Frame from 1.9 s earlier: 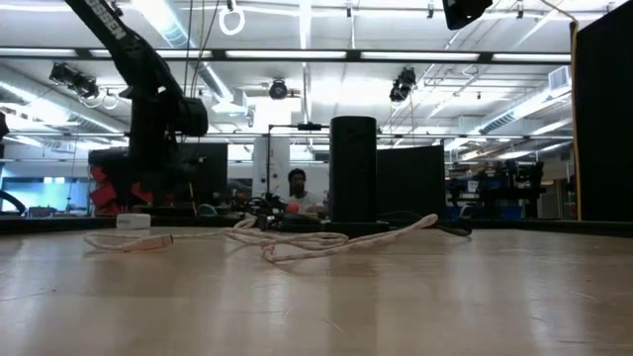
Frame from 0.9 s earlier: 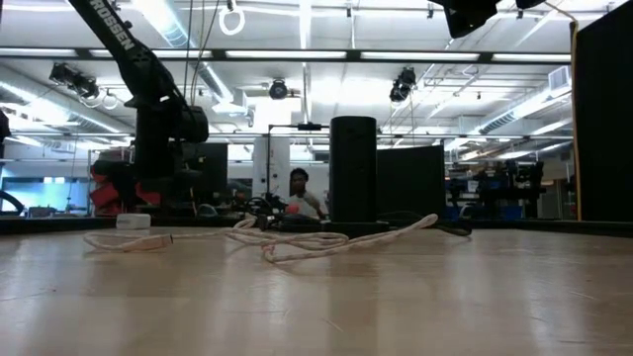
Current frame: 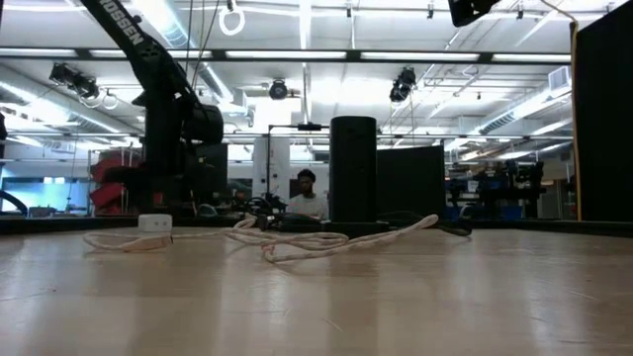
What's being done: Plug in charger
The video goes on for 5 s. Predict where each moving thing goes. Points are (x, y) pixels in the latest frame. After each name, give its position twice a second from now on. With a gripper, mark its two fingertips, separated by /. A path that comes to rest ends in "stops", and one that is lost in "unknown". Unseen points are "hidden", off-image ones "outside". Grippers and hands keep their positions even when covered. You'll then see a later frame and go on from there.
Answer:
robot's left gripper: (149, 224)/(170, 224) (160, 216)/(179, 217) (135, 183)/(153, 190) (165, 207)/(185, 210) (146, 200)/(167, 196) (141, 199)/(171, 193) (125, 210)/(164, 208) (132, 236)/(170, 235) (144, 191)/(173, 197) (158, 202)/(187, 205) (152, 230)/(178, 236)

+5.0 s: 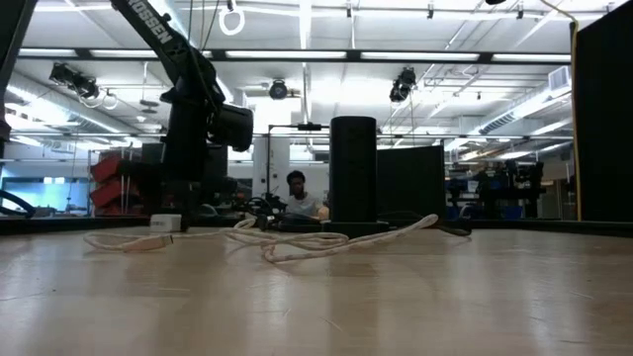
white charger block: (165, 223) (233, 148) (290, 75) (317, 29) (324, 20) (331, 11) (337, 5) hidden hidden hidden hidden
robot's left gripper: (152, 230)/(178, 236) (215, 182)/(229, 181) (297, 82)/(308, 66) (340, 37)/(345, 15) (352, 21)/outside (354, 16)/outside (354, 2)/outside outside outside outside outside
robot's right gripper: outside outside outside (370, 14)/(371, 35) (334, 21)/(336, 51) (335, 14)/(333, 42) outside/(331, 22) outside outside outside outside

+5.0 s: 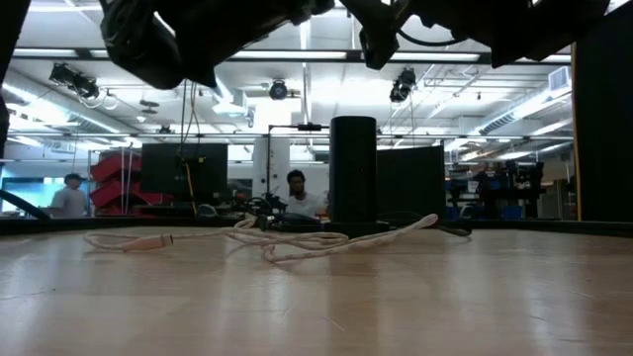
white charger block: hidden hidden hidden hidden hidden hidden (419, 120) (418, 116) (415, 110) (415, 110) (427, 134)
robot's left gripper: outside outside outside outside (312, 3)/outside (272, 162)/(258, 137) (197, 183)/(180, 170) (160, 217)/(144, 208) (158, 255)/(144, 254) (188, 236)/(187, 236) (252, 156)/(252, 156)
robot's right gripper: outside outside outside outside outside (426, 115)/(417, 128) (431, 127)/(422, 135) (430, 128)/(421, 136) (427, 127)/(418, 135) (420, 92)/(409, 104) (409, 100)/(403, 112)

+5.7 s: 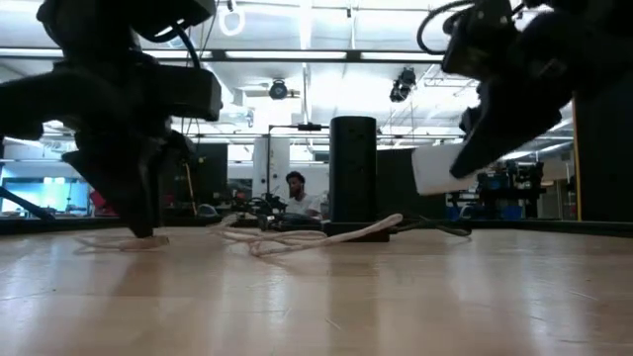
white charger block: (444, 169) (477, 222) (494, 228) stops
pink charging cable: (245, 237) (245, 237) (245, 237) (245, 237) (245, 237) (244, 238) (242, 239) (239, 241) (238, 224) (238, 183) (239, 161)
robot's left gripper: (151, 236)/(145, 237) (156, 235)/(141, 237) (156, 234)/(142, 236) (156, 234)/(142, 236) (181, 224)/(169, 226) (225, 201)/(213, 202) (236, 221)/(225, 226) (242, 243)/(233, 249) (216, 244)/(214, 245) (231, 143)/(229, 142) (178, 190)/(175, 191)
robot's right gripper: (455, 178)/(450, 181) (488, 232)/(484, 233) (516, 241)/(501, 244) (532, 250)/(515, 249) (437, 73)/(418, 106) (297, 140)/(293, 157) (308, 254)/(307, 253) (332, 267)/(331, 267) (368, 240)/(368, 240) (342, 61)/(342, 61) (330, 53)/(330, 53)

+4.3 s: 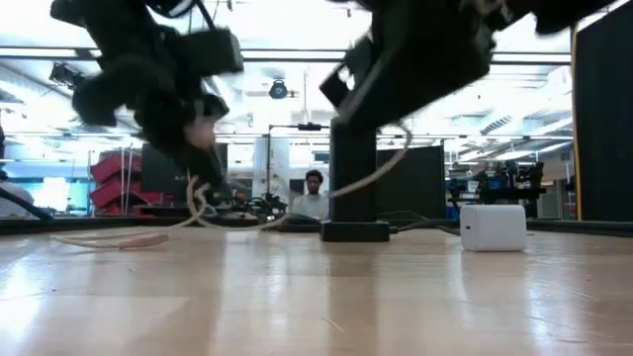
pink charging cable: (239, 199) (235, 160) (243, 164) (250, 172) (262, 174) (274, 173) (278, 180) (278, 187) stops
robot's left gripper: (219, 189)/(217, 190) (216, 140)/(213, 139) (174, 191)/(161, 195) (224, 140)/(211, 134) (266, 77)/(258, 60) (270, 50)/(255, 25) (261, 62)/(244, 30) (266, 95)/(254, 68) (280, 100)/(274, 83) (278, 104)/(274, 95) (287, 108)/(283, 100)
robot's right gripper: (352, 144)/(352, 144) (336, 47)/(336, 47) (329, 70)/(329, 70) (336, 86)/(336, 86) outside outside (358, 31)/(358, 31) (351, 56)/(351, 56) (352, 62)/(352, 62) stops

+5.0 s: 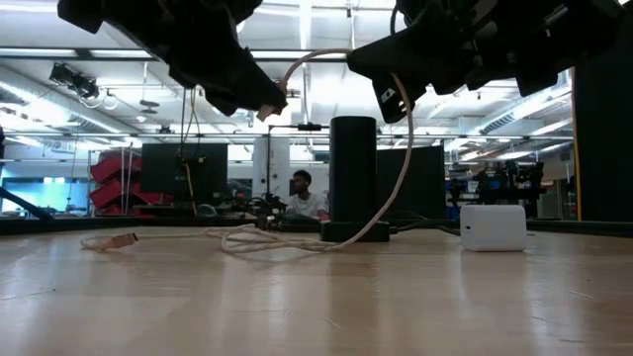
pink charging cable: (279, 190) (279, 190) (273, 187) (298, 160) (297, 141) (300, 112) (268, 108) (244, 146) (272, 152) (301, 157) (299, 156)
robot's left gripper: (287, 108)/(283, 100) (287, 107)/(284, 101) (250, 87)/(250, 86) outside outside outside outside outside outside outside outside
robot's right gripper: (352, 63)/(352, 63) (353, 65)/(353, 65) (355, 57)/(354, 58) outside outside outside/(368, 14) outside/(367, 5) outside/(361, 8) (350, 5)/(349, 22) outside/(344, 8) outside/(345, 10)

